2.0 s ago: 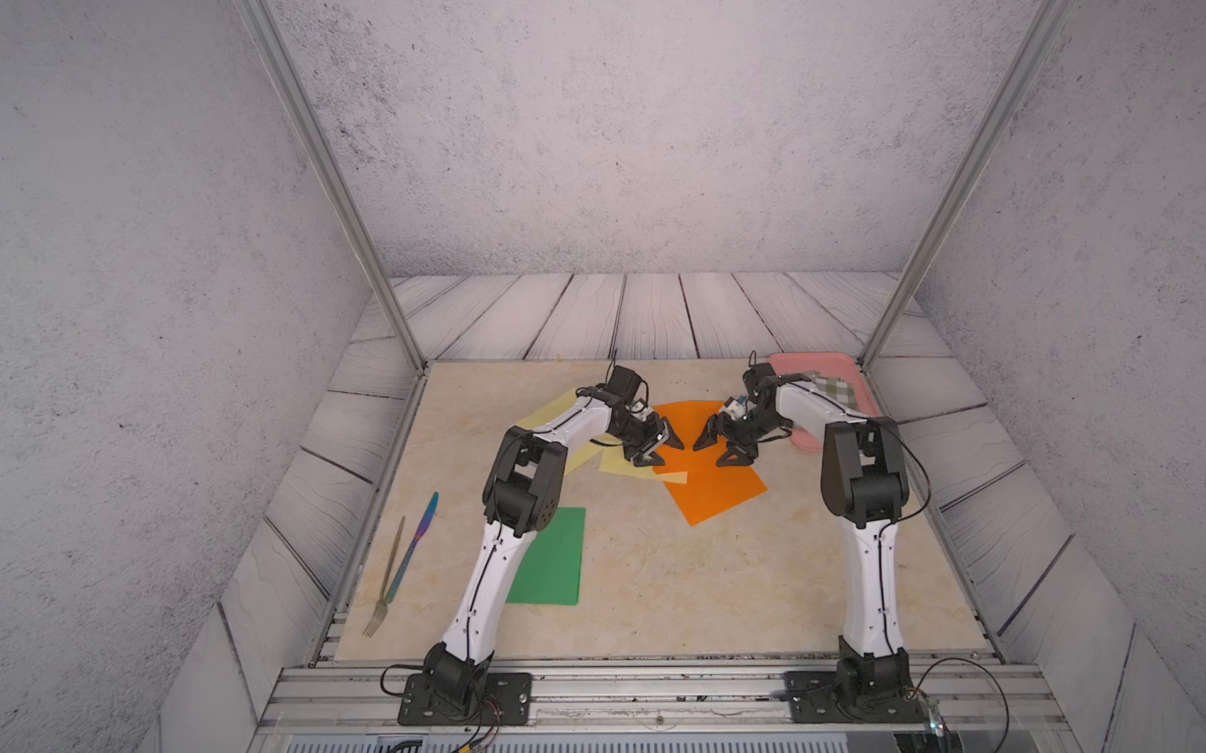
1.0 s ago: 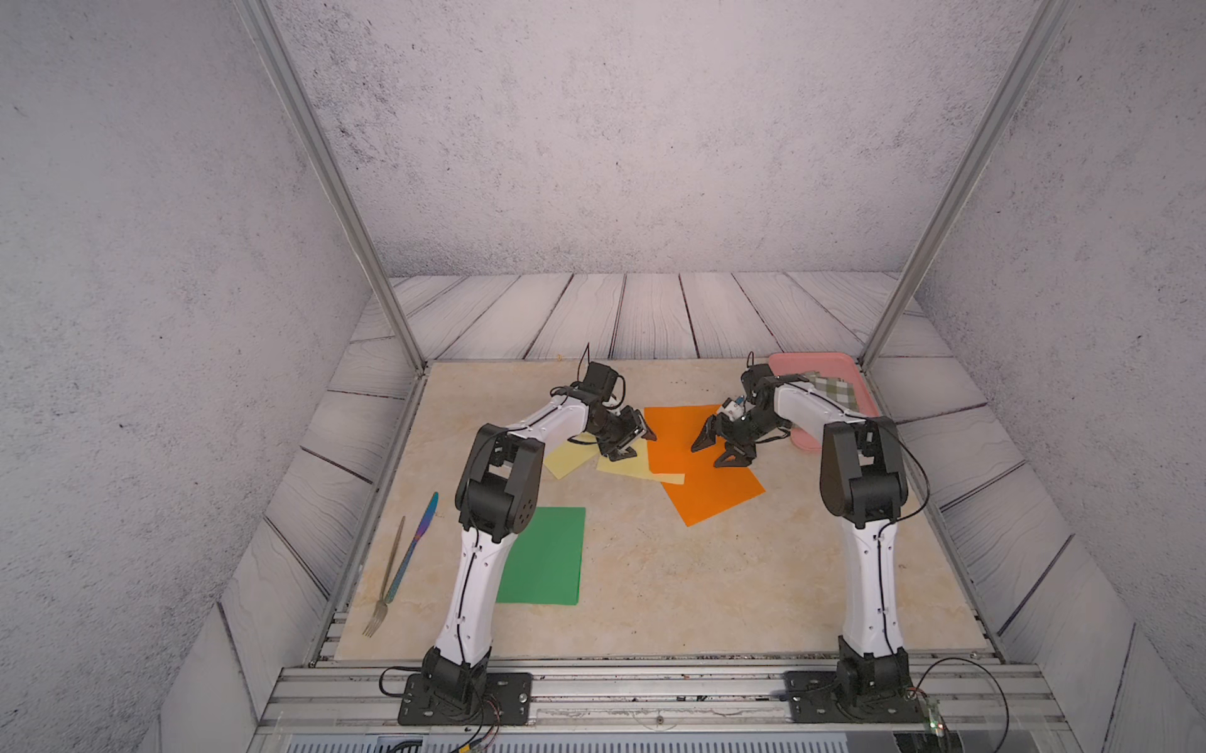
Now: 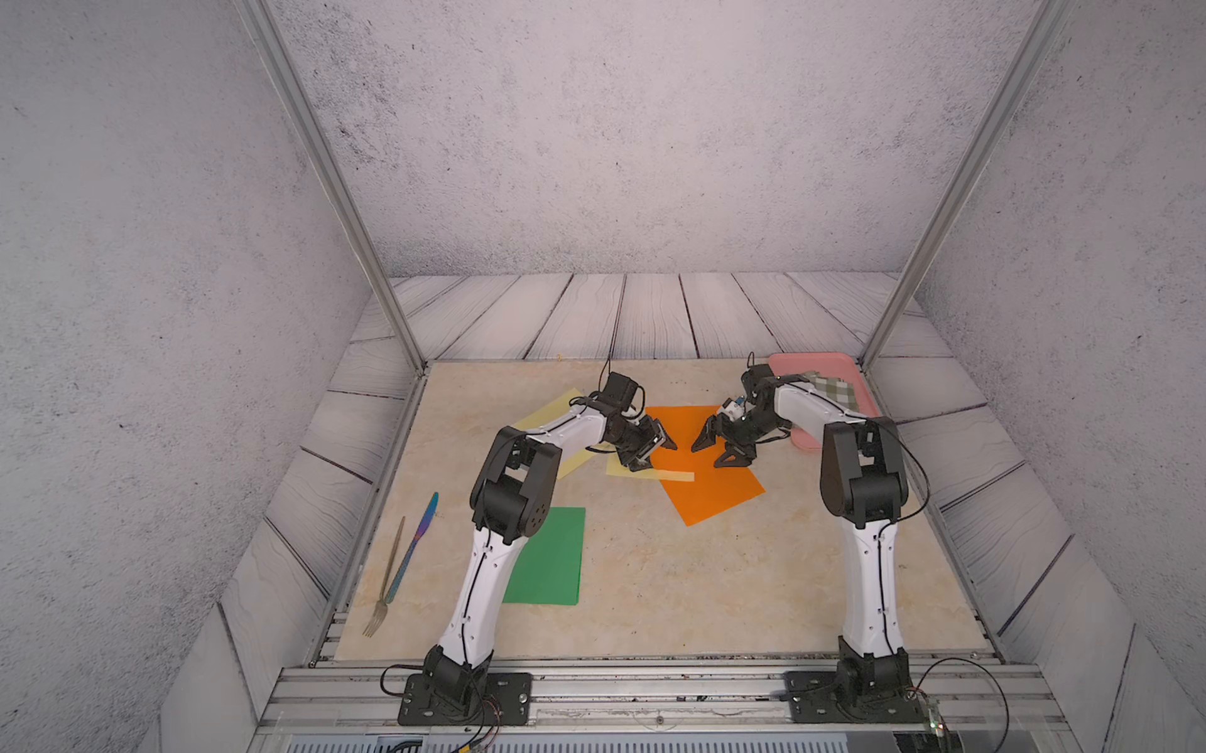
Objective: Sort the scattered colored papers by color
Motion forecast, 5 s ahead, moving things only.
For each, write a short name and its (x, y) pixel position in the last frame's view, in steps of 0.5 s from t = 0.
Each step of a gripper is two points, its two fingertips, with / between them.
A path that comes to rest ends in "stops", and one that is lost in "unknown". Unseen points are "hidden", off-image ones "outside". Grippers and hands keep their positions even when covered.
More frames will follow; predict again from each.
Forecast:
orange paper sheet: (690, 439) (693, 431) (692, 434) (692, 436) (692, 438) (690, 424) (686, 412) (678, 447) (661, 514) (650, 560) (657, 575)
robot's left gripper: (658, 464)/(677, 447) (665, 440)/(681, 424) (663, 428)/(676, 413) (668, 427)/(677, 417) (668, 437)/(670, 434) (668, 438)/(668, 437) (672, 391)/(673, 391) (659, 411)/(659, 411) (638, 528)/(638, 528) (635, 562)/(636, 561) (611, 589)/(611, 588)
robot's right gripper: (691, 451)/(714, 466) (690, 452)/(712, 468) (691, 453)/(712, 468) (690, 457)/(712, 470) (689, 462)/(712, 475) (689, 458)/(717, 469) (700, 398)/(730, 410) (723, 406)/(756, 423) (724, 405)/(755, 424) (731, 424)/(762, 443) (730, 438)/(760, 458)

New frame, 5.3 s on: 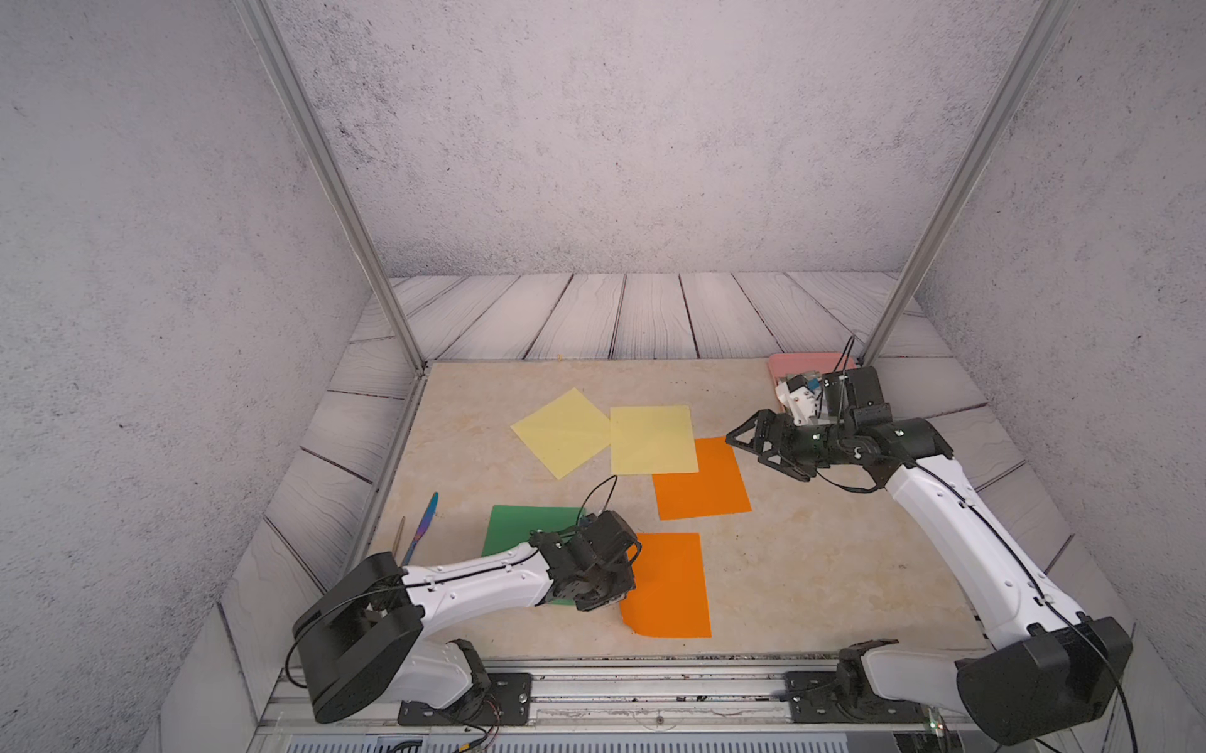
orange paper sheet: (701, 476) (701, 476) (701, 476) (701, 476) (701, 476) (701, 476) (701, 476) (701, 476) (719, 485) (733, 492) (735, 492)
yellow paper sheet: (652, 439) (652, 439) (652, 439) (652, 439) (652, 439) (652, 439) (652, 439) (652, 439) (670, 445) (683, 451) (684, 449)
robot's left gripper: (624, 590)/(625, 589) (630, 589)/(631, 588) (635, 589)/(635, 588) (626, 589)/(637, 584) (607, 574)/(620, 568) (627, 502)/(648, 493) (635, 485)/(654, 478) (633, 486)/(652, 479) (635, 496)/(654, 489) (663, 473)/(681, 466) (662, 476)/(678, 468)
robot's right gripper: (728, 438)/(759, 458) (727, 439)/(758, 459) (725, 441)/(756, 461) (723, 444)/(753, 463) (722, 445)/(753, 464) (712, 473)/(744, 491) (697, 485)/(730, 501) (701, 486)/(734, 503) (715, 486)/(748, 507) (731, 500)/(768, 521) (732, 499)/(769, 521)

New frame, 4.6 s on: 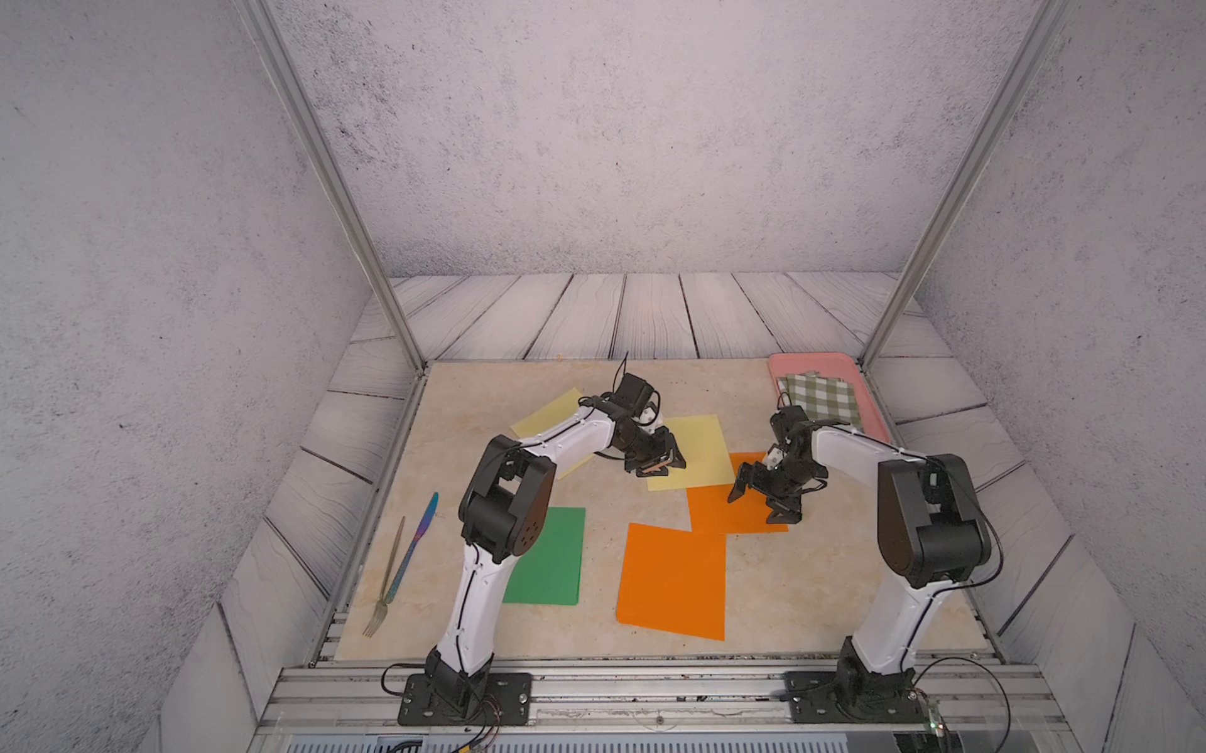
yellow paper sheet: (684, 452) (684, 448) (666, 437) (644, 426) stops
robot's left gripper: (668, 472)/(685, 465) (660, 472)/(675, 463) (636, 454)/(649, 444) (610, 443)/(623, 432) (604, 435)/(618, 424) (633, 441)/(647, 430) (637, 421)/(651, 410) (635, 412)/(649, 401) (627, 408)/(641, 396) (624, 412)/(637, 399) (649, 457)/(663, 443)
robot's right gripper: (732, 500)/(769, 521) (731, 498)/(769, 519) (731, 496)/(769, 517) (731, 496)/(769, 517) (729, 489)/(766, 511) (723, 481)/(760, 502) (720, 519)/(762, 535) (701, 536)/(740, 553) (688, 532)/(726, 548) (672, 520)/(709, 534) (718, 476)/(742, 486)

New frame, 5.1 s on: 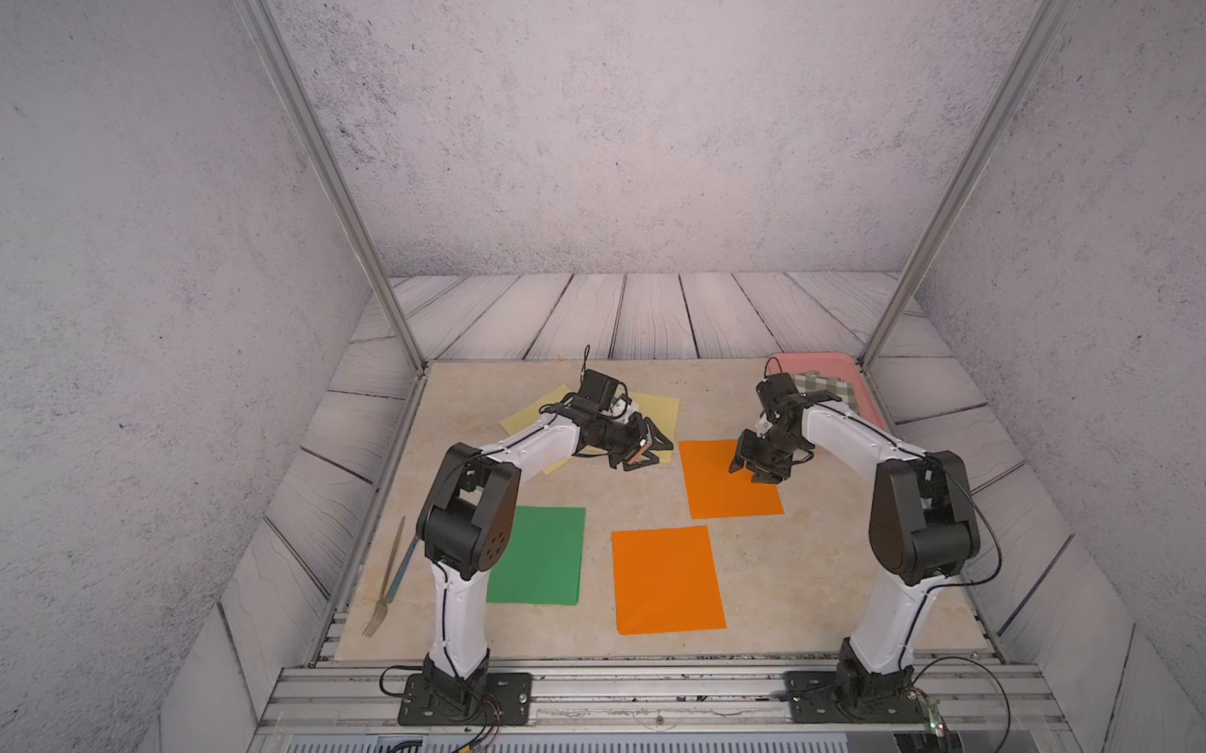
robot's left gripper: (658, 459)/(672, 446) (664, 477)/(680, 462) (672, 490)/(688, 475) (685, 495)/(702, 482) (697, 498)/(715, 486) (706, 486)/(724, 474) (707, 471)/(724, 457) (687, 458)/(705, 445) (660, 490)/(680, 476) (661, 495)/(682, 481) (673, 494)/(694, 482)

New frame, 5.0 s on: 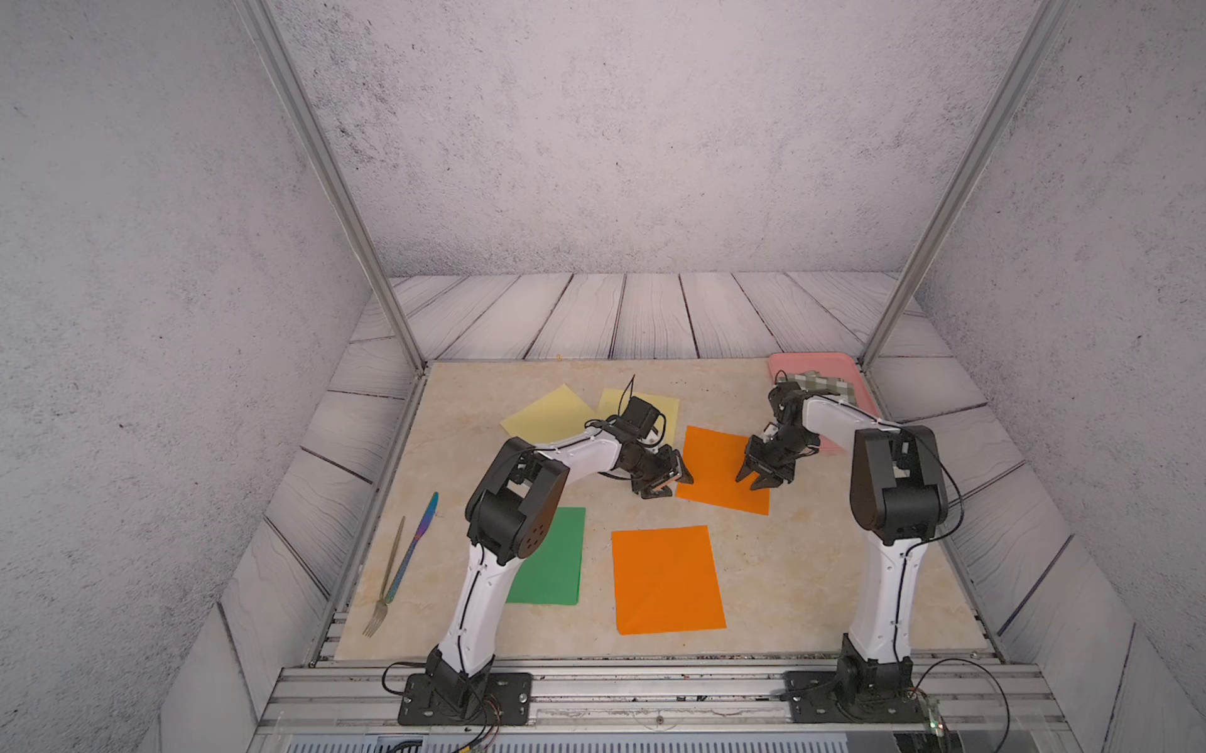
orange paper sheet: (726, 469) (726, 469) (729, 465) (728, 465) (729, 465) (723, 451) (714, 431) (715, 438) (703, 524) (680, 553) (680, 552)
robot's left gripper: (672, 494)/(693, 482) (683, 495)/(704, 484) (697, 480)/(717, 469) (695, 466)/(715, 459) (704, 463)/(715, 460) (709, 461)/(709, 461) (707, 450)/(708, 450) (721, 452)/(721, 452) (683, 537)/(684, 537) (659, 563)/(660, 563) (670, 555)/(671, 555)
robot's right gripper: (736, 480)/(750, 489) (736, 480)/(750, 489) (735, 480)/(750, 489) (735, 480)/(750, 489) (735, 480)/(750, 489) (730, 475)/(751, 488) (748, 428)/(776, 443) (767, 435)/(800, 452) (776, 466)/(811, 482) (776, 477)/(812, 493) (775, 491)/(812, 507)

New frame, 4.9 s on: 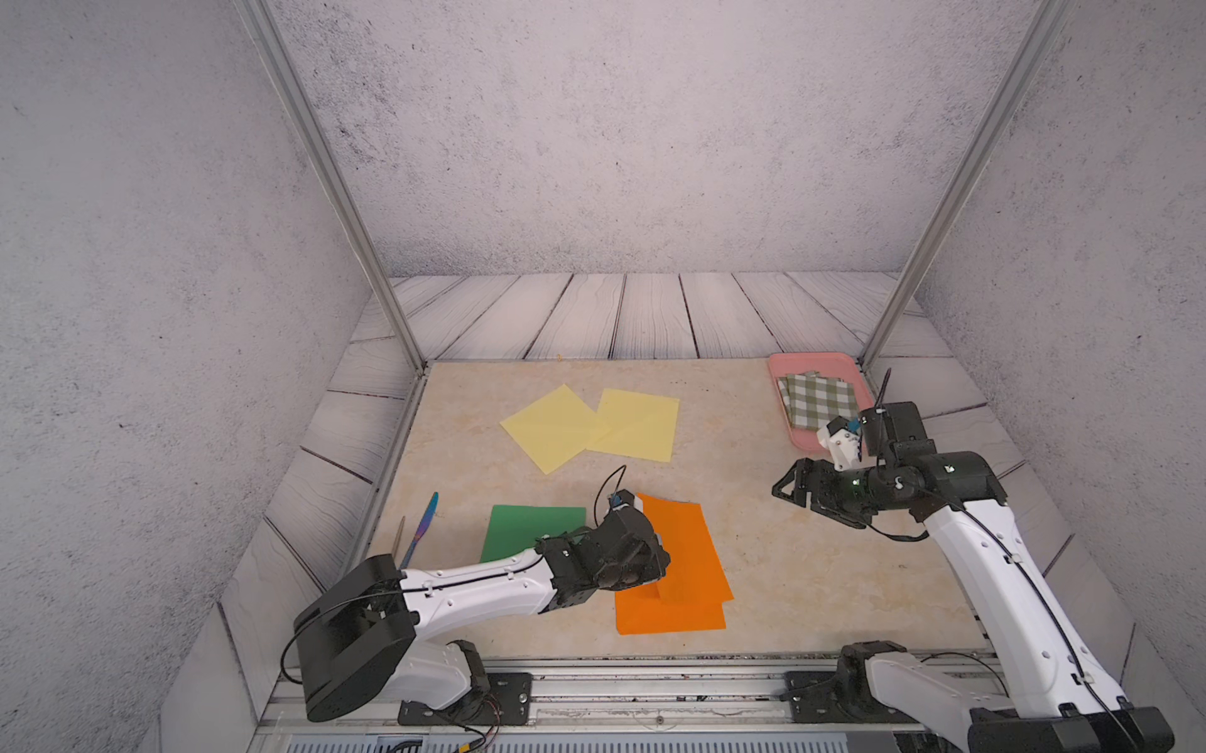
orange paper sheet: (680, 552) (679, 556) (672, 575) stops
yellow paper sheet: (635, 424) (635, 424) (635, 424) (635, 424) (635, 424) (635, 424) (635, 424) (635, 424) (633, 424) (633, 424) (661, 439)
robot's left gripper: (666, 558)/(667, 558) (665, 561)/(665, 561) (650, 581)/(650, 581) (643, 580)/(643, 580) (628, 587)/(639, 584) (601, 568)/(616, 563) (555, 482)/(582, 470) (573, 414)/(596, 402) (579, 418)/(603, 406) (576, 440)/(601, 427) (586, 437)/(609, 423)
robot's right gripper: (775, 490)/(812, 506) (774, 492)/(811, 507) (773, 493)/(809, 508) (771, 493)/(807, 508) (769, 492)/(806, 508) (767, 494)/(804, 509) (742, 451)/(773, 468) (656, 411)/(684, 420) (638, 435)/(665, 443) (626, 444)/(651, 453) (655, 461)/(681, 471)

